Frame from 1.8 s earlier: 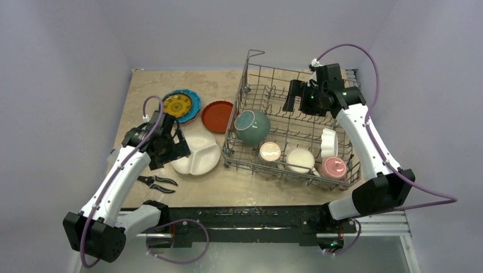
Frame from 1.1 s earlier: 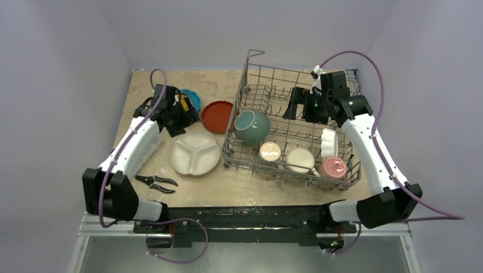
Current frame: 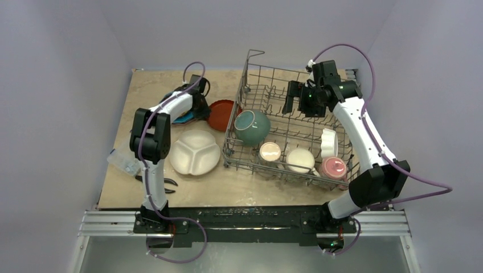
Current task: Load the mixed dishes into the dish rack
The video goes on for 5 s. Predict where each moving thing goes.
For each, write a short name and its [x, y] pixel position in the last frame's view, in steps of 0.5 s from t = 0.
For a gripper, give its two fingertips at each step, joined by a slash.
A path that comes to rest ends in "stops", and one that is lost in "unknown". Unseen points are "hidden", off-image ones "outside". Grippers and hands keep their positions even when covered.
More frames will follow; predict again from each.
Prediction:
red plate: [223, 115] [219, 109] [194, 80] [218, 81] [244, 82] [265, 86] [285, 92] [310, 95] [336, 97] [346, 105] [346, 108]
left gripper: [209, 117]/[208, 113] [206, 106]/[205, 102] [184, 81]/[184, 77] [203, 88]/[203, 84] [223, 95]/[222, 91] [236, 102]/[238, 98] [242, 109]/[249, 104] [240, 119]/[254, 110] [208, 138]/[222, 117] [194, 148]/[208, 121] [195, 148]/[210, 122]
right gripper: [285, 112]/[303, 114] [285, 108]/[304, 109] [283, 106]/[303, 108] [280, 100]/[299, 107] [276, 94]/[294, 105] [282, 95]/[298, 108] [297, 101]/[308, 111] [317, 103]/[322, 112] [333, 100]/[338, 104] [337, 101]/[342, 101] [338, 101]/[343, 101]

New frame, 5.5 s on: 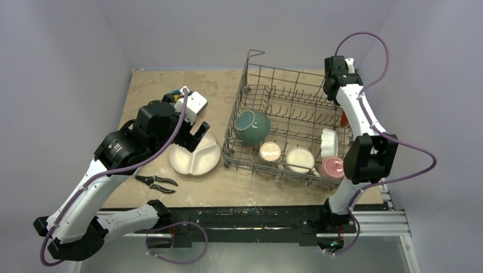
white divided plate: [195, 152] [195, 152] [195, 152] [195, 152] [195, 152] [195, 152] [195, 152] [195, 152] [195, 151] [197, 146] [182, 157]
left gripper: [192, 150]/[209, 125] [193, 151]/[210, 125] [195, 151]/[211, 125] [194, 151]/[211, 125] [194, 151]/[211, 125] [195, 149]/[210, 122] [192, 143]/[195, 113] [183, 144]/[174, 121] [182, 160]/[177, 151] [182, 161]/[179, 155] [169, 171]/[168, 165]
right gripper: [339, 100]/[343, 100] [340, 102]/[345, 102] [341, 101]/[345, 101] [341, 100]/[346, 100] [342, 99]/[347, 99] [340, 97]/[350, 97] [327, 92]/[345, 96] [303, 92]/[323, 100] [292, 96]/[310, 107] [284, 103]/[303, 113] [280, 107]/[300, 115]

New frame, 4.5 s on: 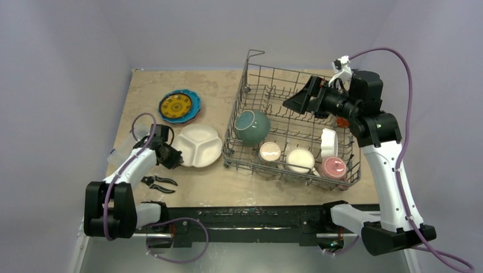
white divided plate: [197, 146] [181, 158] [175, 151] [177, 112] [193, 98] [208, 98] [253, 88] [293, 67] [277, 78] [278, 81] [279, 83]
left gripper: [182, 161]/[180, 155] [168, 172]/[167, 166] [160, 169]/[160, 163] [161, 140]/[163, 135] [176, 126]/[178, 122] [188, 125]/[191, 121] [184, 104]/[146, 88] [173, 128]/[151, 101] [172, 141]/[162, 108] [172, 140]/[165, 107] [173, 139]/[169, 107]
right gripper: [284, 103]/[303, 113] [279, 108]/[300, 115] [277, 113]/[298, 119] [260, 115]/[281, 120] [211, 115]/[229, 121] [218, 109]/[233, 114] [258, 99]/[266, 104] [289, 84]/[295, 87] [270, 89]/[276, 87] stops

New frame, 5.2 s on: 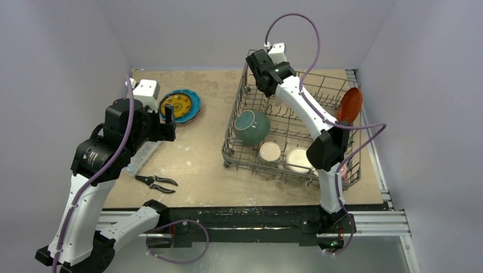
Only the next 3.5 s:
left gripper: [173, 139]/[170, 106] [171, 140]/[168, 107] [170, 140]/[167, 107] [171, 140]/[170, 108] [173, 141]/[177, 111] [176, 140]/[182, 114] [182, 130]/[185, 112] [186, 121]/[186, 111]
right gripper: [271, 92]/[277, 90] [268, 95]/[276, 94] [262, 91]/[280, 91] [266, 94]/[289, 97] [287, 116]/[307, 119] [302, 132]/[319, 134] [297, 123]/[314, 124] [293, 115]/[309, 116]

